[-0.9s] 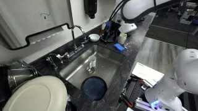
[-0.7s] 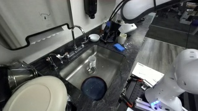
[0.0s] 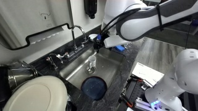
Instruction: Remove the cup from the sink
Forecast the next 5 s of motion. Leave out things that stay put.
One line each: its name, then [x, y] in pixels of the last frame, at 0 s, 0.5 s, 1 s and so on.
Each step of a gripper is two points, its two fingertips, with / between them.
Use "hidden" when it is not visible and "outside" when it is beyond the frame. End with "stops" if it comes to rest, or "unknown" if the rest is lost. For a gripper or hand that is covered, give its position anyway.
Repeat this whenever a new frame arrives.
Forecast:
gripper: [109, 49]/[98, 52] [106, 54]/[94, 54] [102, 57]/[91, 58] [102, 57]/[91, 57] [101, 59]/[91, 59] [98, 61]/[88, 61] [97, 64]/[88, 63] [93, 66]/[85, 64] [93, 65]/[85, 63] [92, 65]/[87, 64] [90, 66]/[89, 65]

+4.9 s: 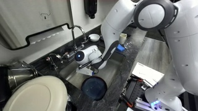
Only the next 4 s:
gripper: [90, 66]/[89, 65] [91, 65]/[89, 64] [95, 61]/[94, 60] [100, 56]/[98, 56] [99, 52]/[97, 52] [102, 48]/[100, 47] [106, 45]/[105, 45] [107, 46]/[105, 45] [108, 46]/[103, 43]

